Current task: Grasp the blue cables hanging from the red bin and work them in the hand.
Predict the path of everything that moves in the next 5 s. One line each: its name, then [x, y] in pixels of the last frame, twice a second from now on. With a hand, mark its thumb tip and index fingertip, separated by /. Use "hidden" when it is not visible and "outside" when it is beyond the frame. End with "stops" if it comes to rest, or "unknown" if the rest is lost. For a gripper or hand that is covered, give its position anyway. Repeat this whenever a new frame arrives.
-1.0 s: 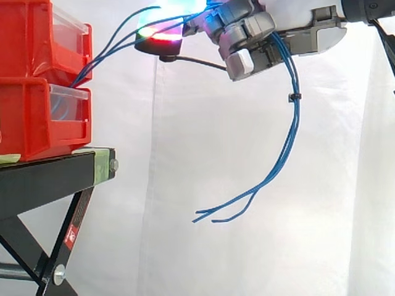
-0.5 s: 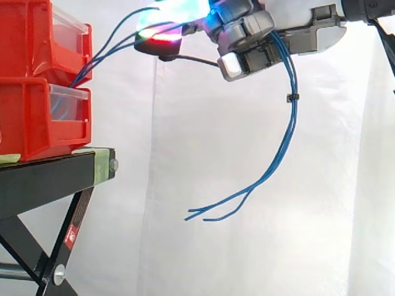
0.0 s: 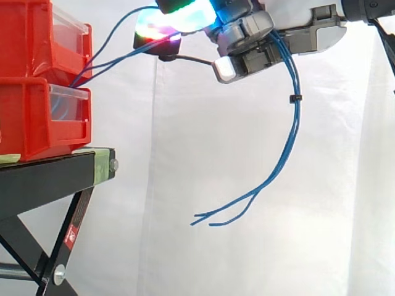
blue cable bundle: [282, 49] [281, 49] [279, 50] [278, 52] [279, 53] [276, 50] [279, 51] [284, 54] [286, 55] stops
five-fingered robot hand: [184, 21]/[155, 19] [182, 16]/[154, 17] [176, 6]/[158, 15] [176, 0]/[164, 12] [179, 0]/[168, 8] [177, 0]/[166, 1] [177, 3]/[168, 9] [178, 7]/[170, 21] [177, 8]/[171, 26] stops

